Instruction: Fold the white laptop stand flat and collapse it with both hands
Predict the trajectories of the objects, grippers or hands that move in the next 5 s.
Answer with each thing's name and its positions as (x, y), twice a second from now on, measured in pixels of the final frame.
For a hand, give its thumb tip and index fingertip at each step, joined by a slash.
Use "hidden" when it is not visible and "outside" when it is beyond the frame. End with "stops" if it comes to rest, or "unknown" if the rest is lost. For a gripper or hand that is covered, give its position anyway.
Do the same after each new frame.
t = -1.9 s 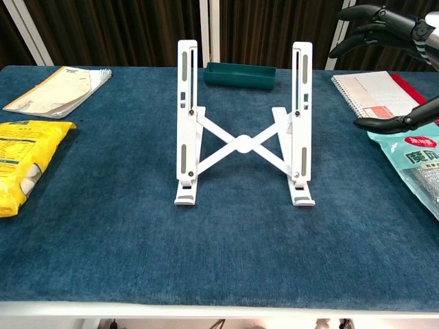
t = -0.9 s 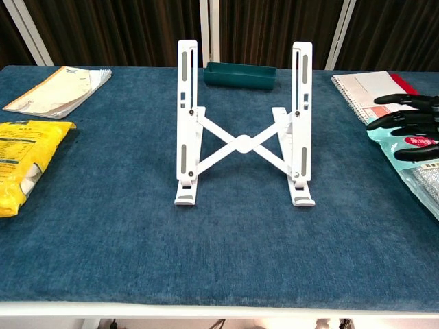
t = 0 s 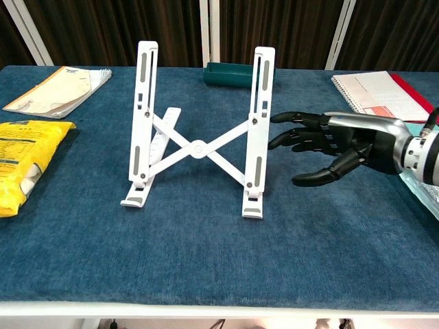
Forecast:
white laptop stand: (200, 138) (200, 138) (198, 137) (185, 136) (180, 145) stops
left hand: outside outside outside (28, 120)/(51, 59) (47, 139)/(73, 73) (43, 146)/(70, 77) (58, 140)/(80, 68) (103, 134)/(136, 59) (123, 136)/(153, 60) (131, 155)/(161, 81) (132, 183)/(165, 113)
right hand: (292, 180)/(270, 119) (341, 107)/(324, 59) (250, 89)/(246, 56) (252, 84)/(218, 46) (257, 128)/(208, 78) (249, 147)/(214, 104) (257, 144)/(225, 110) (275, 138)/(240, 99) (284, 135)/(250, 95) (297, 115)/(261, 77) (306, 82)/(264, 47)

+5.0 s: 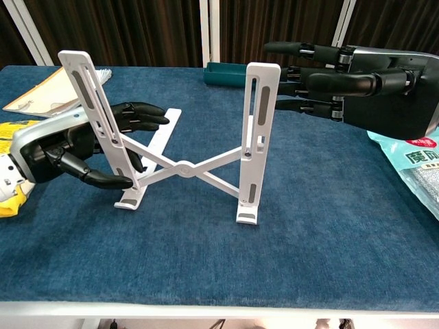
white laptop stand: (180, 148) (173, 152) (173, 152) (174, 151) (175, 149) (179, 151) (182, 154) (185, 149) (192, 149) (195, 165) (195, 165)
left hand: (132, 183)/(165, 113) (127, 180)/(156, 109) (121, 179)/(142, 122) (115, 173)/(132, 126) (112, 168)/(130, 129) (115, 170)/(135, 136) (97, 166)/(112, 115) (61, 153)/(71, 80) (38, 138)/(54, 64) (52, 121)/(75, 55) (105, 127)/(137, 70)
right hand: (306, 82)/(264, 47) (308, 82)/(264, 47) (303, 67)/(256, 32) (303, 66)/(255, 31) (306, 69)/(257, 34) (303, 95)/(257, 51) (270, 112)/(243, 61) (243, 98)/(242, 52) (281, 73)/(286, 40) (309, 78)/(306, 51) (292, 147)/(303, 122)

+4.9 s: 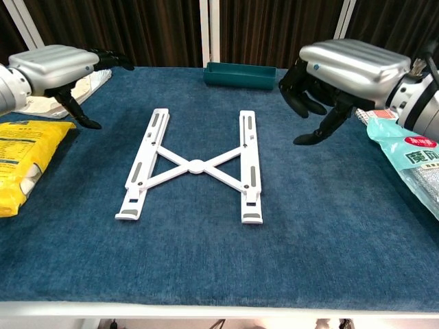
white laptop stand: (195, 165) (195, 165) (195, 165) (195, 164) (198, 165) (204, 173) (203, 174) (203, 174) (201, 173) (204, 174) (207, 174)
left hand: (102, 127)/(134, 69) (128, 132)/(158, 77) (136, 139)/(165, 85) (146, 140)/(171, 89) (158, 145)/(184, 97) (171, 162)/(200, 104) (113, 123)/(132, 56) (48, 107)/(59, 30) (38, 110)/(45, 33) (34, 109)/(40, 33) (30, 110)/(37, 33)
right hand: (294, 142)/(305, 117) (281, 177)/(288, 157) (268, 180)/(273, 162) (256, 181)/(259, 162) (248, 180)/(252, 163) (241, 185)/(247, 167) (245, 193)/(186, 160) (239, 196)/(153, 169) (234, 198)/(156, 178) (223, 196)/(176, 182) (242, 182)/(194, 155)

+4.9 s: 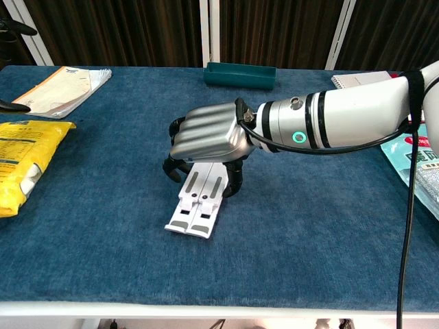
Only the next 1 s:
right hand: (224, 195)/(179, 181) (311, 126)/(256, 49) outside

